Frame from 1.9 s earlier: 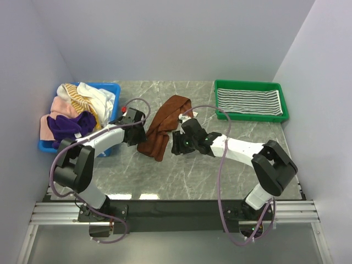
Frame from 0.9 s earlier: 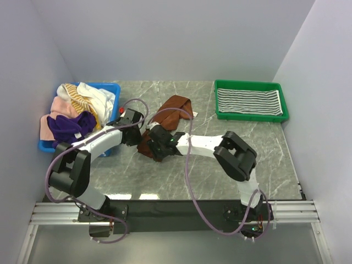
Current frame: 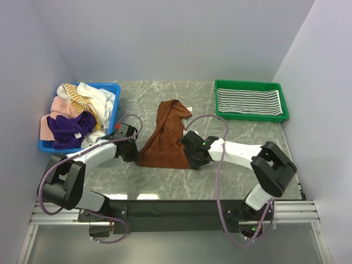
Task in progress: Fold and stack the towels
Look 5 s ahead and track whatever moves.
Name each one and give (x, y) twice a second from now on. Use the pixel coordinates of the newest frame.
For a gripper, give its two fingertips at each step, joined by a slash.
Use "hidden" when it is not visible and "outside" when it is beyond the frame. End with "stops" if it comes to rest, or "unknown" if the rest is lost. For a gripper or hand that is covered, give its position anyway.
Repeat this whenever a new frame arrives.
brown towel: (168, 139) (168, 139) (165, 141) (164, 142) (164, 142) (164, 139) (176, 111) (175, 91) (174, 109) (177, 132) (178, 131)
robot's left gripper: (138, 159)/(138, 159) (140, 159)/(140, 159) (134, 161)/(134, 161) (132, 162)/(132, 162) (133, 162)/(133, 162) (132, 162)/(132, 162) (136, 89)/(136, 89) (126, 47)/(126, 47) (105, 70)/(105, 70) (136, 72)/(136, 72) (148, 92)/(148, 92)
robot's right gripper: (193, 167)/(200, 164) (192, 162)/(200, 162) (194, 162)/(200, 162) (188, 166)/(195, 165) (188, 167)/(195, 166) (193, 165)/(193, 165) (210, 96)/(210, 96) (231, 59)/(231, 59) (248, 77)/(248, 77) (217, 73)/(217, 73) (204, 89)/(204, 89)

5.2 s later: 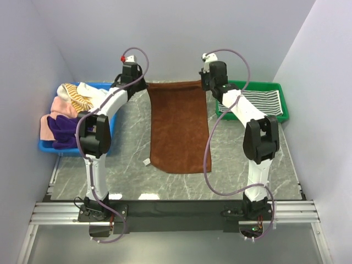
brown towel: (179, 128) (176, 110) (172, 110) (176, 131) (183, 142) (178, 123) (179, 131) (180, 137) (180, 140) (179, 143) (180, 144)
robot's left gripper: (147, 85)/(147, 85) (142, 68)/(142, 68) (123, 83)/(123, 83) (125, 80)/(125, 80) (152, 92)/(152, 92) (147, 79)/(147, 79) (152, 99)/(152, 99) (148, 121)/(148, 121) (148, 149)/(148, 149) (148, 158)/(148, 158) (148, 150)/(148, 150)
robot's right gripper: (203, 82)/(203, 82) (210, 73)/(210, 73) (226, 84)/(226, 84) (233, 81)/(233, 81) (202, 89)/(202, 89) (202, 73)/(202, 73) (204, 95)/(204, 95) (210, 122)/(210, 122) (208, 151)/(208, 151) (208, 162)/(208, 162) (211, 152)/(211, 152)

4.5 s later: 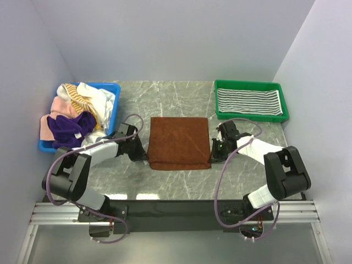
brown towel: (179, 144) (180, 144) (181, 145) (181, 145) (181, 143) (180, 133) (180, 127) (180, 124) (180, 136) (181, 142) (181, 143)
robot's left gripper: (148, 158)/(148, 158) (148, 149)/(148, 149) (148, 162)/(148, 162) (150, 167)/(150, 167) (151, 144)/(151, 144) (149, 96)/(149, 96) (148, 86)/(148, 86) (149, 78)/(149, 78) (148, 107)/(148, 107) (149, 132)/(149, 132) (148, 145)/(148, 145)
robot's right gripper: (208, 162)/(208, 162) (211, 152)/(211, 152) (214, 160)/(214, 160) (214, 166)/(214, 166) (215, 145)/(215, 145) (212, 101)/(212, 101) (209, 86)/(209, 86) (209, 78)/(209, 78) (211, 108)/(211, 108) (212, 137)/(212, 137) (214, 150)/(214, 150)

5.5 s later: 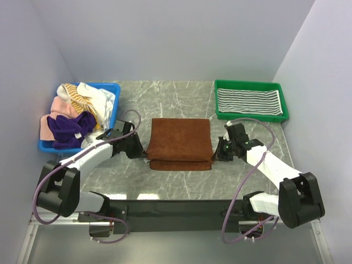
brown towel: (180, 144) (181, 148) (181, 148) (181, 148) (181, 149) (180, 150) (180, 151) (179, 152) (179, 152) (180, 155) (180, 156)
robot's left gripper: (147, 155)/(147, 155) (148, 166)/(148, 166) (143, 167)/(151, 164) (150, 157)/(158, 155) (167, 167)/(170, 167) (165, 174)/(167, 174) (159, 177)/(162, 178) (156, 174)/(160, 174) (151, 177)/(153, 177) (150, 179)/(151, 179) (155, 162)/(162, 162)
robot's right gripper: (212, 159)/(212, 159) (213, 166)/(213, 166) (212, 166)/(217, 167) (200, 157)/(202, 157) (194, 165)/(195, 165) (196, 172)/(197, 172) (195, 172)/(196, 172) (198, 169)/(199, 169) (206, 171)/(206, 171) (207, 177)/(208, 177) (206, 152)/(209, 152)

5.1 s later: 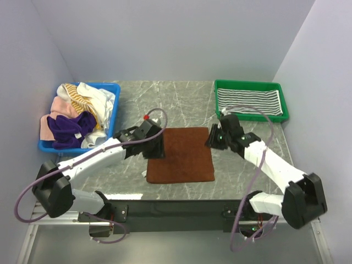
robot's left gripper: (158, 157)/(165, 157) (147, 134)/(164, 133) (139, 132)/(156, 136) (138, 133)/(155, 137) (138, 133)/(155, 137) (140, 133)/(156, 136) (148, 121)/(156, 124) (150, 125)/(157, 127) (149, 129)/(156, 131) (149, 128)/(153, 130) (149, 127)/(154, 128)
robot's right gripper: (205, 144)/(209, 145) (200, 124)/(206, 122) (202, 125)/(206, 122) (204, 130)/(207, 126) (204, 130)/(206, 129) stops

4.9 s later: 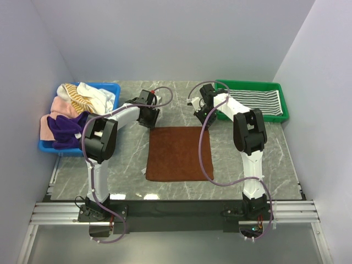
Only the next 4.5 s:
brown towel: (179, 154) (180, 154) (180, 153) (182, 151) (183, 149) (184, 142) (183, 138) (183, 140) (184, 144) (185, 147)
robot's left gripper: (149, 127)/(154, 128) (149, 125)/(155, 127) (149, 126)/(155, 128) (152, 127)/(152, 127) (153, 126)/(153, 126) (154, 117)/(154, 117) (153, 113)/(153, 113) (153, 116)/(153, 116) (155, 126)/(155, 126) (155, 135)/(155, 135)
robot's right gripper: (205, 129)/(205, 129) (206, 129)/(206, 129) (206, 129)/(206, 129) (206, 129)/(206, 129) (207, 125)/(207, 125) (210, 116)/(210, 116) (210, 115)/(210, 115) (211, 118)/(211, 118) (215, 125)/(215, 125) (218, 134)/(218, 134)

